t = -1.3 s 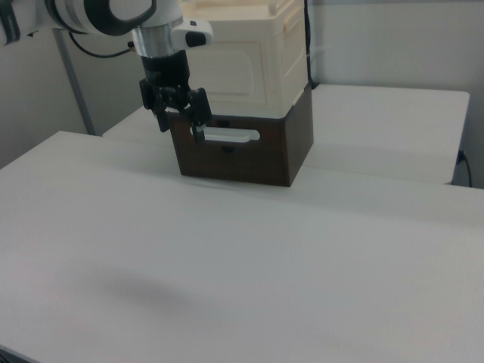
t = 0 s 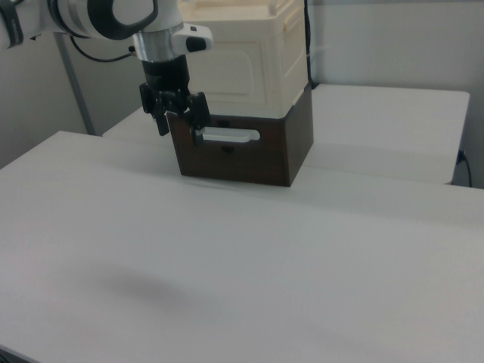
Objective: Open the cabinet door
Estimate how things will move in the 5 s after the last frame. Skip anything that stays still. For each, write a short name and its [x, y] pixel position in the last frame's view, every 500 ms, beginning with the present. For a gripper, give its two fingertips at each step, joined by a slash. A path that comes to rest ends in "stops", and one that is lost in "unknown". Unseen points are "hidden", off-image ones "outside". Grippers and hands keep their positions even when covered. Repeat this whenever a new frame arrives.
gripper: [198, 144]/[167, 135] [200, 149]/[168, 139] [198, 148]/[167, 139] [198, 148]/[167, 139] [198, 148]/[167, 139] [192, 152]/[161, 144] [193, 119]/[162, 112] [191, 88]/[161, 82] [182, 71]/[153, 67] [174, 69]/[152, 69] [185, 67]/[165, 67]

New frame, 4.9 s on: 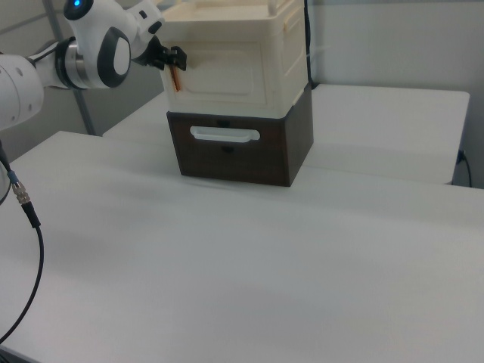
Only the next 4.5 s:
cream cabinet door with orange handle: [217, 73] [217, 72] [218, 72] [218, 71] [216, 74] [214, 78] [218, 86] [231, 93] [243, 96] [254, 97]
gripper: [185, 67]/[164, 67] [186, 65]/[167, 65] [179, 65]/[170, 65] [176, 65]/[171, 65] [172, 69]/[168, 69] [165, 81]/[160, 80] [188, 113]/[171, 112] [200, 131]/[162, 127] [191, 138]/[153, 130] [186, 139]/[152, 131]

